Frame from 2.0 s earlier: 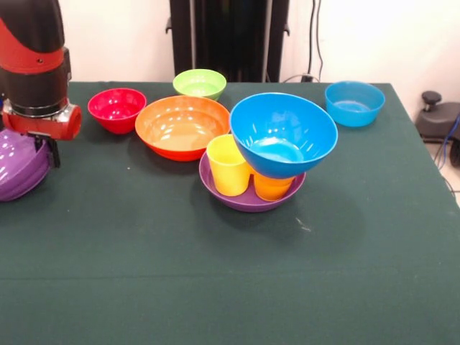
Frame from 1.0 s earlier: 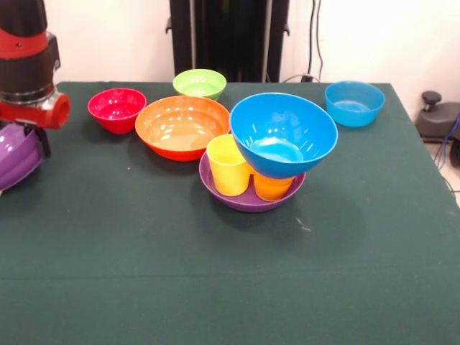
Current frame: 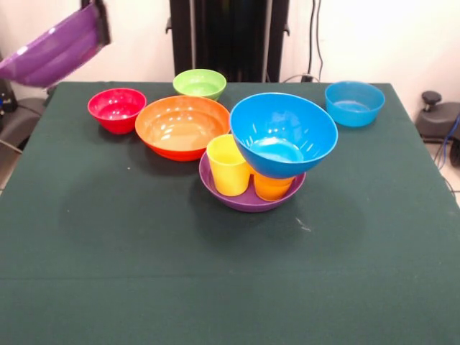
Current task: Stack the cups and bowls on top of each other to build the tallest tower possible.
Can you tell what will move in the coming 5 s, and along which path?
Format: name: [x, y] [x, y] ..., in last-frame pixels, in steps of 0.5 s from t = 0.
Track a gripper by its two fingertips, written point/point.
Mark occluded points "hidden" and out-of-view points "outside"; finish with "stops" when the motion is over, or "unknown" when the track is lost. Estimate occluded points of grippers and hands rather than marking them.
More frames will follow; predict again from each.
large purple bowl: [50, 48] [117, 24] [200, 20] [248, 30] [264, 42] [265, 48] [262, 63] [267, 74] [271, 84] [264, 103] [270, 112]
gripper: [100, 47]/[100, 47] [182, 7]/[182, 7] [261, 2]/[261, 2] [305, 23]/[305, 23] [316, 41]/[316, 41] [315, 48]/[315, 48] [307, 67]/[307, 67] [315, 79]/[315, 79] [319, 88]/[319, 88] [312, 105]/[312, 105] [321, 116]/[292, 110]

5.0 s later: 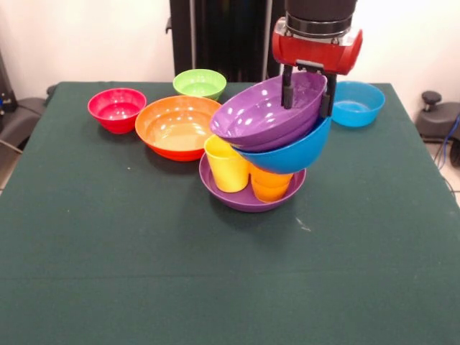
large purple bowl: [270, 112] [270, 120] [275, 134] [357, 309] [362, 339] stops
large blue bowl: [281, 134] [283, 140] [287, 147] [326, 224] [327, 210] [323, 215] stops
gripper: [321, 116]/[292, 110] [314, 114]/[285, 107] [319, 78]/[287, 72] [329, 37]/[294, 32] [330, 35]/[295, 30] [321, 52]/[288, 47] [298, 92]/[268, 85] [274, 141]/[246, 132] [267, 166]/[241, 157] [266, 166]/[240, 157] [272, 149]/[243, 141]

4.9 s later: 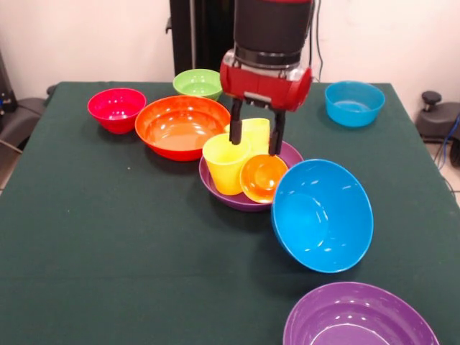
large blue bowl: [322, 216] [322, 216] [322, 216] [322, 216] [322, 223] [321, 232] stops
yellow cup: [226, 163] [226, 163] [226, 163] [226, 163] [227, 164] [228, 165] [226, 166] [223, 167] [222, 171] [224, 173] [218, 170]
yellow cup: [249, 143] [249, 143] [249, 143] [249, 143] [248, 143] [244, 142] [237, 141] [231, 140] [226, 142] [237, 147] [239, 147]
orange cup: [264, 178] [264, 178] [264, 178] [264, 178] [269, 176] [278, 168] [279, 163] [277, 161] [274, 158] [277, 167] [264, 171]
gripper: [270, 152]/[241, 144] [279, 146]/[249, 138] [297, 163]/[268, 155] [316, 173]/[287, 166] [311, 173]/[285, 166] [301, 175]/[277, 167] [305, 176]/[282, 167] [302, 172]/[279, 163] [297, 148]/[275, 138] [297, 102]/[274, 91] [288, 90]/[266, 79]

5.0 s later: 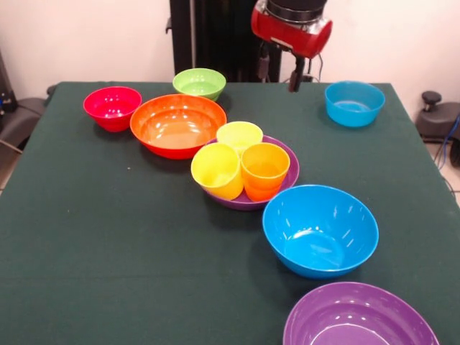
gripper: [290, 90]/[267, 79] [280, 94]/[258, 83] [272, 116]/[250, 104] [274, 115]/[252, 104] [256, 57]/[234, 45] [152, 36]/[135, 23] [92, 66]/[75, 54] [119, 100]/[100, 92] [167, 111]/[147, 106] [180, 106]/[160, 102] [186, 107]/[166, 103]

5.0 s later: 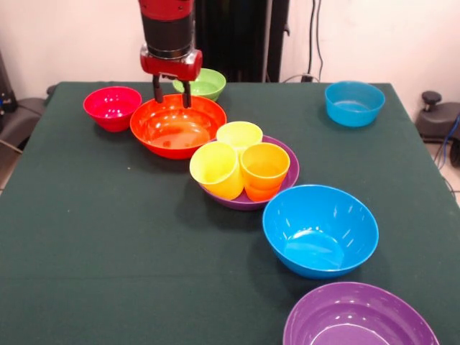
wide orange bowl: [178, 127] [178, 127] [178, 127] [178, 127] [168, 124] [153, 119] [148, 119] stops
small red bowl: [113, 109] [113, 109] [113, 109] [113, 109] [107, 106] [90, 103] [85, 102] stops
gripper: [186, 107]/[166, 103] [161, 99]/[141, 94] [125, 86]/[105, 79] [134, 101]/[117, 92] [137, 111]/[123, 100] [115, 105]/[102, 93] [96, 99]/[84, 86] [75, 89]/[63, 76] [74, 96]/[63, 83] [79, 121]/[68, 108] [86, 126]/[76, 112]

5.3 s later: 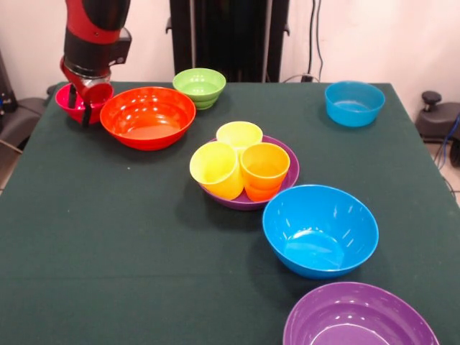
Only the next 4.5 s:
small red bowl: [85, 102] [73, 99] [65, 100] [59, 93] [65, 61] [99, 59] [140, 68] [178, 81] [209, 97] [222, 112]
gripper: [83, 124]/[74, 111] [75, 116]/[75, 116] [68, 113]/[68, 113] [56, 101]/[56, 101] [61, 65]/[61, 65] [97, 62]/[97, 62] [151, 76]/[151, 76] [186, 91]/[186, 91] [227, 109]/[227, 109] [235, 124]/[235, 124]

